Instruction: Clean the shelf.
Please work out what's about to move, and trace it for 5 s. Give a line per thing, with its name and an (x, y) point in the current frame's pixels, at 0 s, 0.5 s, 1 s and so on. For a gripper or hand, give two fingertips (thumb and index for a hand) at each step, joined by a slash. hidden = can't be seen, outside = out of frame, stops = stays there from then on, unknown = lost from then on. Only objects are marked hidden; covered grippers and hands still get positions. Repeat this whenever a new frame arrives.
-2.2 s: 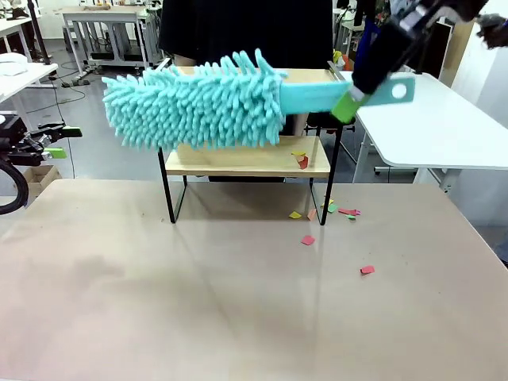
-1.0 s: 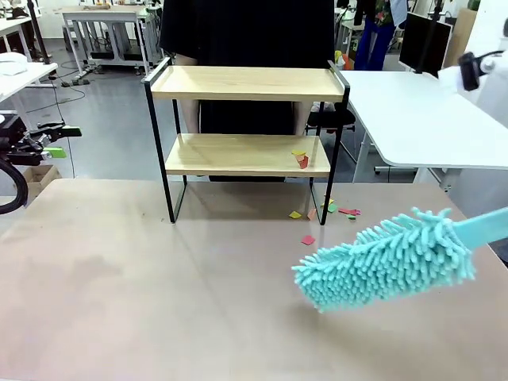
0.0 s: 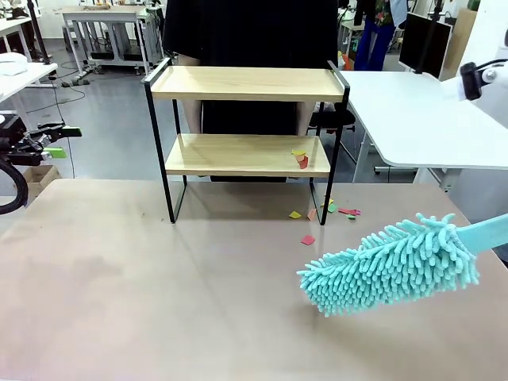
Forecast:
turquoise microfiber duster: (426, 260) (425, 260) (382, 208) (340, 157) (336, 162) (322, 166) (294, 166) (286, 183) stops
robot's left gripper: (66, 154)/(81, 133) (66, 154)/(81, 132) (77, 127)/(93, 109) (95, 129)/(108, 112) (93, 131)/(106, 115) (96, 136)/(110, 120) (90, 158)/(105, 142) (79, 161)/(94, 147) (85, 160)/(100, 145) (125, 176)/(142, 149) (159, 183)/(172, 157)
robot's right gripper: outside outside (487, 186)/(486, 189) (441, 163)/(442, 166) (437, 168)/(438, 171) (413, 181)/(414, 184) (393, 186)/(395, 189) (388, 203)/(390, 207) stops

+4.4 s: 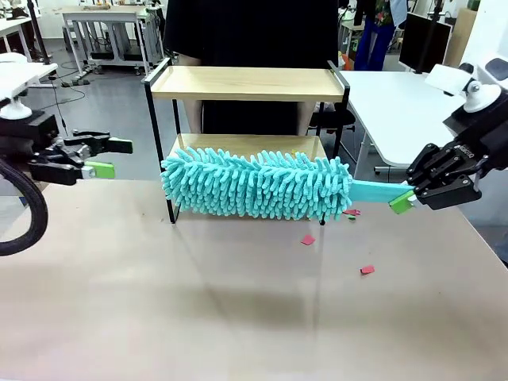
robot's left gripper: (118, 172)/(135, 147) (153, 184)/(168, 157) (173, 181)/(184, 157) (197, 185)/(208, 161) (213, 185)/(220, 169) (219, 181)/(222, 173) (221, 179)/(223, 175) stops
robot's right gripper: (389, 205)/(391, 209) (389, 205)/(391, 209) (389, 205)/(391, 209) (389, 205)/(391, 209) (389, 205)/(391, 209) (389, 205)/(391, 209) (390, 204)/(392, 208) (390, 199)/(396, 211) (393, 184)/(405, 204) (421, 110)/(436, 125) (503, 44)/outside

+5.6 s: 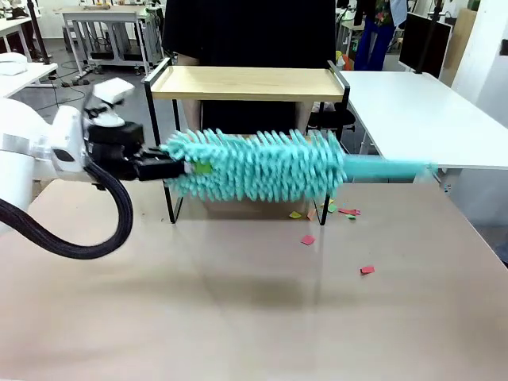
turquoise microfiber duster: (282, 166) (217, 40) (108, 8) (47, 10) (34, 42) (42, 73) (48, 91) stops
hand on the left: (202, 157)/(198, 169) (202, 157)/(198, 169) (203, 157)/(199, 169) (203, 157)/(199, 169) (203, 157)/(199, 169) (203, 157)/(199, 169) (201, 157)/(197, 169) (192, 157)/(188, 169) (128, 137)/(136, 151) (82, 64)/(91, 89) (82, 67)/(98, 89)
robot's left gripper: (213, 166)/(215, 162) (141, 61)/(142, 59) outside outside outside (4, 93)/outside (14, 101)/(7, 100) (14, 103)/(8, 102) (14, 103)/(8, 102) (15, 103)/(8, 102) (19, 104)/(0, 102)

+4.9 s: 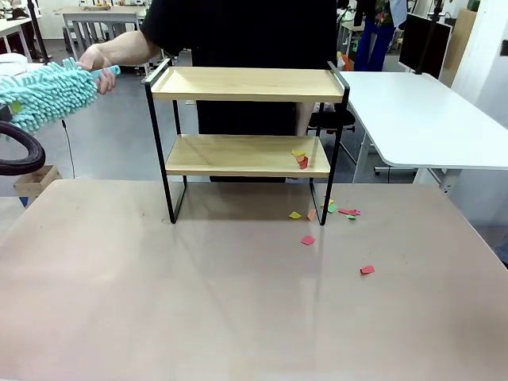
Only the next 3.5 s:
turquoise microfiber duster: (49, 92) (47, 93) (45, 93) (41, 92) (38, 94) (38, 100) (54, 133) hidden
hand on the left: (83, 67)/(98, 89) (80, 67)/(96, 90) (77, 67)/(94, 90) (71, 66)/(89, 90) (68, 67)/(85, 91) (67, 74)/(82, 96) (101, 108)/(106, 116) (190, 121)/(193, 127)
robot's left gripper: (15, 103)/(8, 102) (19, 104)/(0, 102) (11, 86)/outside outside outside outside stops

